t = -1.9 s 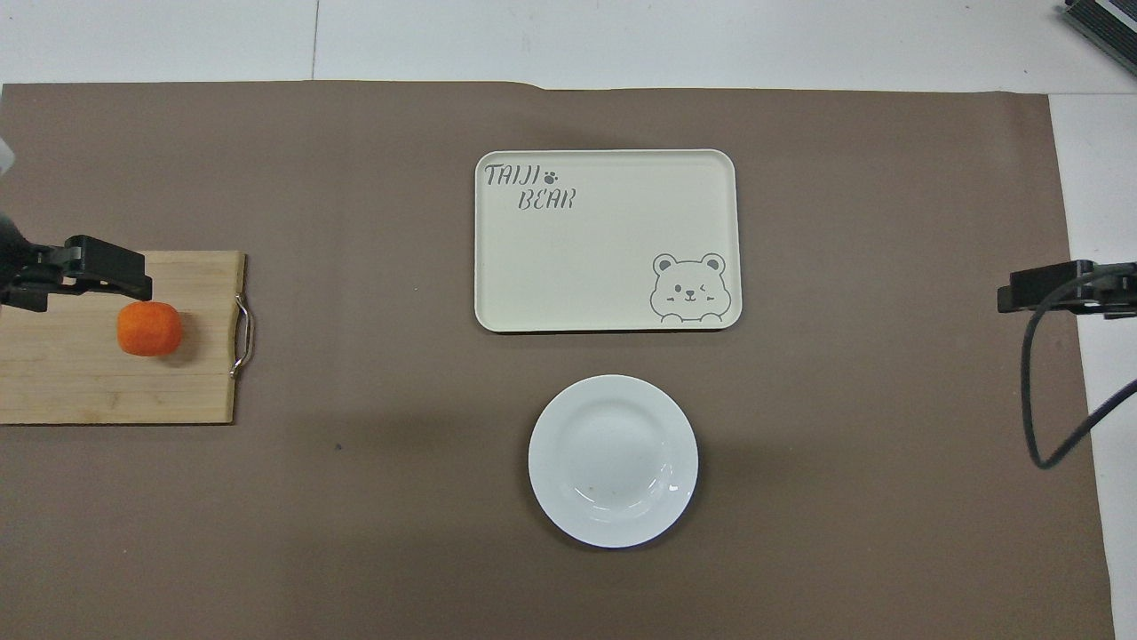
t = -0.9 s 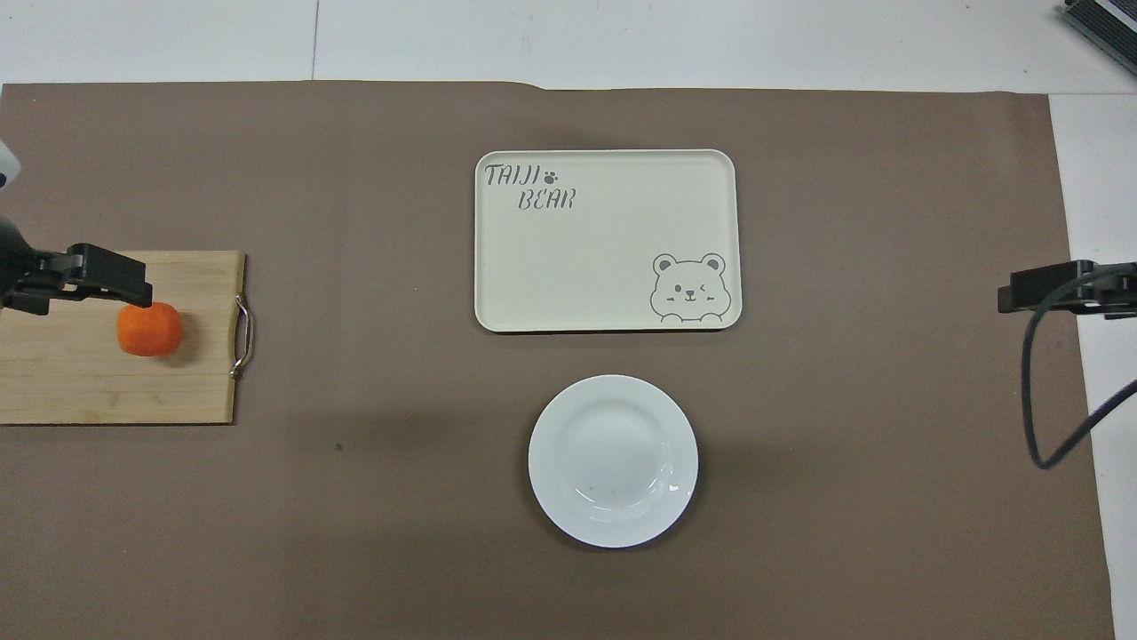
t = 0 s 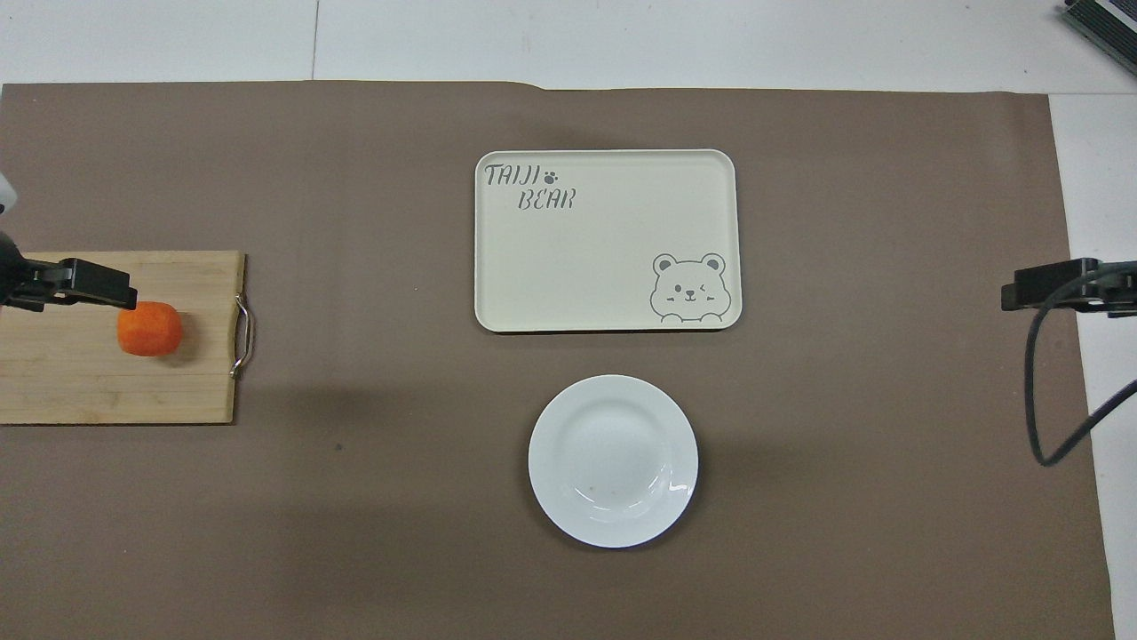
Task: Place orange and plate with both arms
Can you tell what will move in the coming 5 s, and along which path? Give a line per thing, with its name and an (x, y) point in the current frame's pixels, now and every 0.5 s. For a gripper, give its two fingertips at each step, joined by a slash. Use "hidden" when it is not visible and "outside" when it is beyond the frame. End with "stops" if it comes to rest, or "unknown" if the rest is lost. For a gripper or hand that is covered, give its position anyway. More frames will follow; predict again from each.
orange: (149, 329) (149, 329) (149, 329) (148, 329) (146, 328) (142, 322) (102, 299) (66, 281) (126, 278) (283, 298) (394, 327)
robot's left gripper: (125, 297)/(37, 300) (120, 299)/(40, 302) (130, 301)/(58, 303) (165, 321)/(98, 323) (181, 333)/(123, 336) (180, 330)/(127, 333) (144, 305)/(86, 308) (101, 292)/(32, 297) (174, 287)/(100, 295) (328, 307)/(253, 316) (487, 350)/(417, 364)

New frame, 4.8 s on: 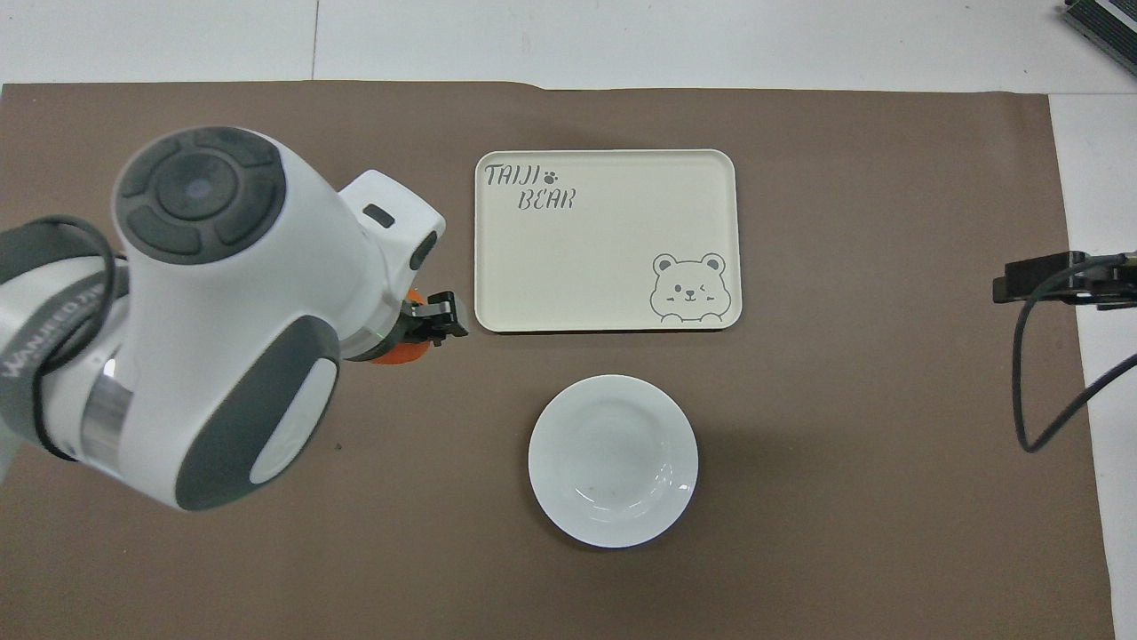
orange: (394, 327) hidden hidden hidden hidden (611, 468) hidden (620, 496) stops
robot's left gripper: (429, 333)/(356, 344) (568, 378)/(503, 395) (613, 418)/(556, 433) (608, 417)/(553, 433) (613, 437)/(560, 452) (652, 470)/(597, 486) (627, 436)/(562, 459) (535, 368)/(460, 390) (386, 292)/(302, 303) (232, 263)/(142, 264) (137, 280)/(46, 279)
robot's right gripper: (1099, 298)/(1003, 291) (1100, 301)/(1003, 293) (1100, 302)/(1003, 294) (1100, 302)/(1003, 294) (1100, 302)/(1003, 294) (1099, 302)/(1002, 295) (1077, 305)/(985, 301) (958, 317)/(891, 314) (851, 350)/(806, 357) (805, 391)/(768, 402) (767, 420)/(739, 433)

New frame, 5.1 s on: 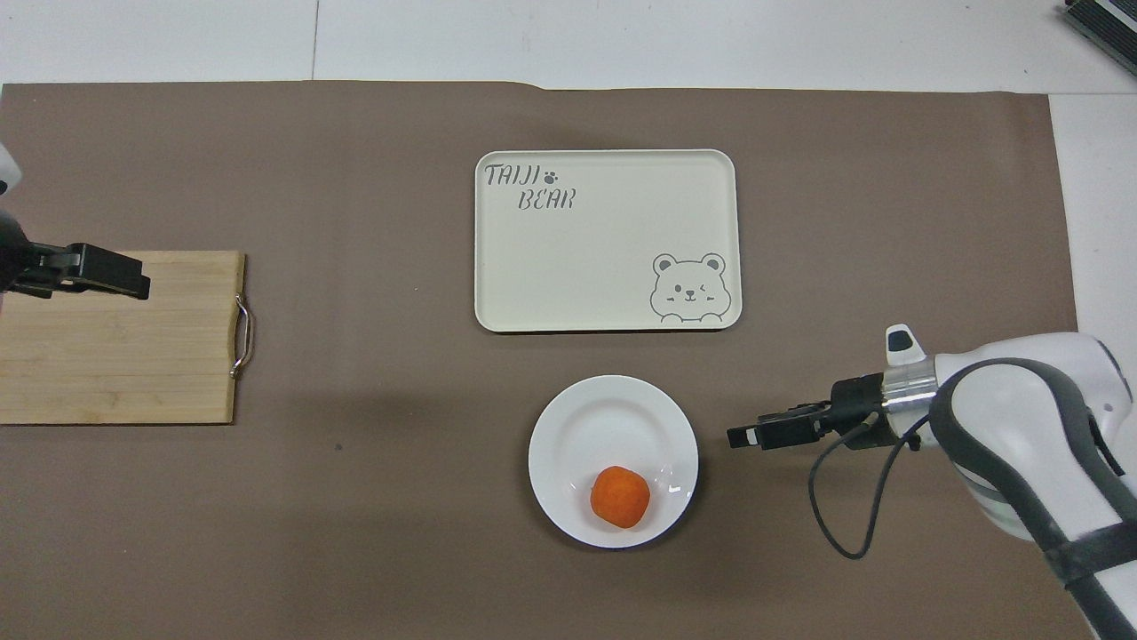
orange: (620, 496) (620, 496) (620, 496) (620, 496) (616, 498) (609, 500) (589, 494) (591, 468) (585, 387) (573, 306) (568, 248)
white round plate: (613, 460) (613, 460) (613, 460) (613, 460) (610, 461) (604, 462) (598, 460) (592, 434) (588, 351) (587, 278) (588, 229)
robot's left gripper: (137, 287)/(46, 287) (116, 299)/(18, 299) (115, 280)/(16, 282) stops
robot's right gripper: (758, 424)/(730, 437) (720, 444)/(693, 455) (697, 455)/(670, 464) (689, 460)/(661, 468) (671, 461)/(661, 464) (666, 462)/(665, 463) (659, 463)/(658, 464) (657, 444)/(656, 444) (649, 370)/(648, 369) (667, 260)/(666, 259) (651, 235)/(650, 233)

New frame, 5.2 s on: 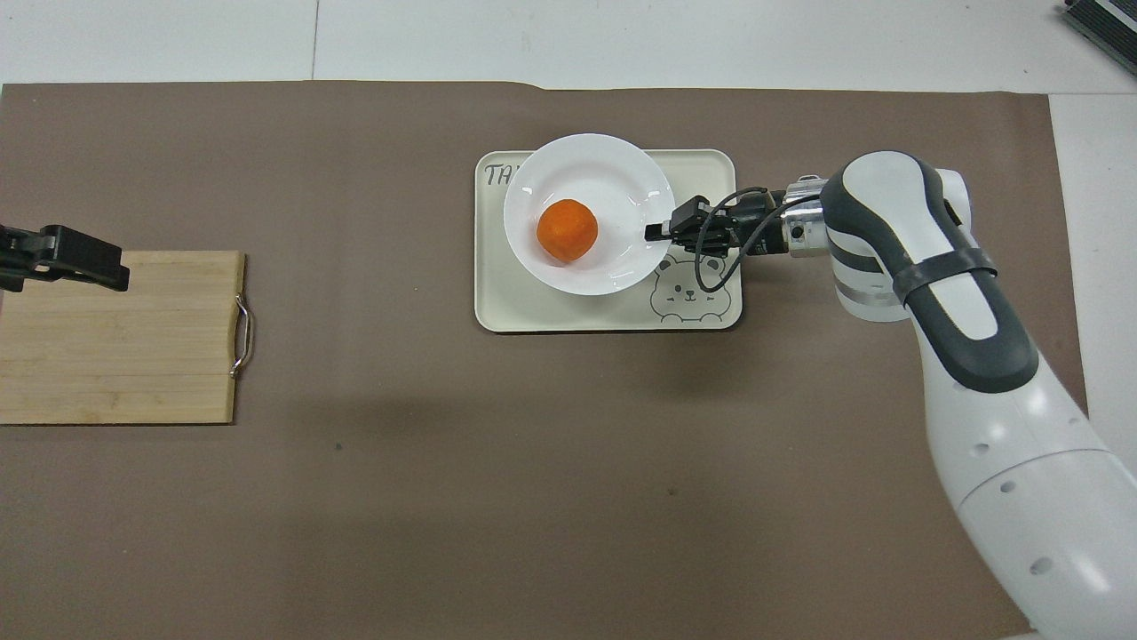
orange: (567, 229) (567, 244) (572, 252) (578, 255) stops
robot's right gripper: (648, 235)/(647, 234) (643, 243)/(642, 242) (654, 240)/(642, 229) (699, 233)/(665, 215) (767, 222)/(719, 212) (874, 215)/(805, 215) (1008, 229)/(929, 225) (1117, 283)/(1019, 282) (1135, 298)/(1031, 302) (1092, 312)/(992, 310) (1086, 314)/(986, 313)

